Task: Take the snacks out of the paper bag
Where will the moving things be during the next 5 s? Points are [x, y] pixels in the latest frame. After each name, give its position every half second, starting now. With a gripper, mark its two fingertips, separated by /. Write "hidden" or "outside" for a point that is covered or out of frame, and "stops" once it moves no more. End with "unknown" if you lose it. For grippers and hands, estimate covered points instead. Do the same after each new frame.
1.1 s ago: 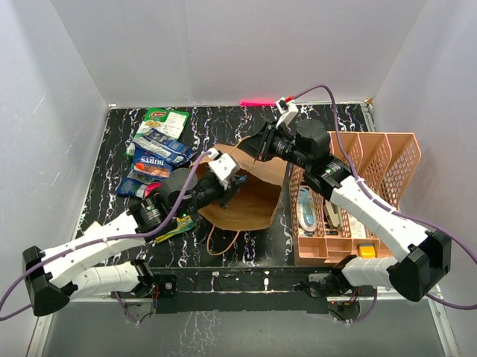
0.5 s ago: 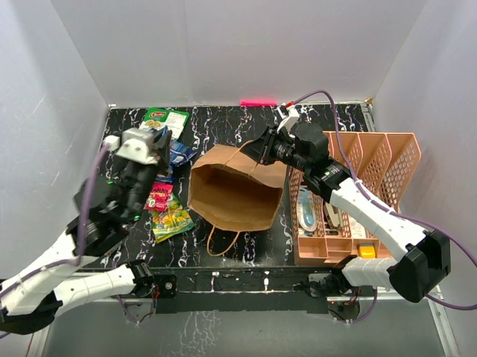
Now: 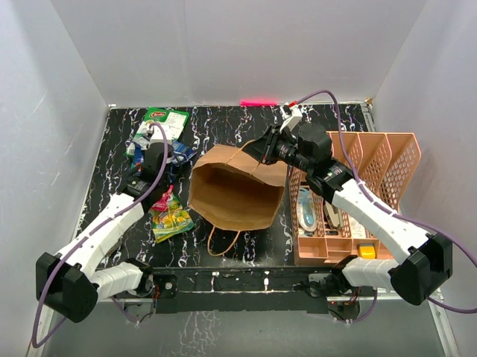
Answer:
brown paper bag: [237, 187] [237, 188] [237, 190] [235, 191] [231, 194] [227, 184] [233, 159] [236, 154] stops
robot's left gripper: [155, 162]/[157, 162] [155, 177]/[157, 177] [151, 180]/[164, 178] [147, 165]/[175, 162] [137, 167]/[165, 161] [133, 167]/[162, 160] [132, 167]/[161, 160] [135, 166]/[163, 160] [133, 148]/[163, 141] [122, 103]/[158, 109] [121, 103]/[158, 109]
robot's right gripper: [243, 147]/[244, 147] [242, 148]/[243, 148] [242, 150]/[243, 150] [239, 155]/[239, 155] [204, 165]/[204, 164] [232, 128]/[233, 128] [255, 117]/[256, 117] [256, 112]/[270, 112] [272, 106]/[298, 103] [341, 118]/[374, 110] [336, 115]/[369, 112]

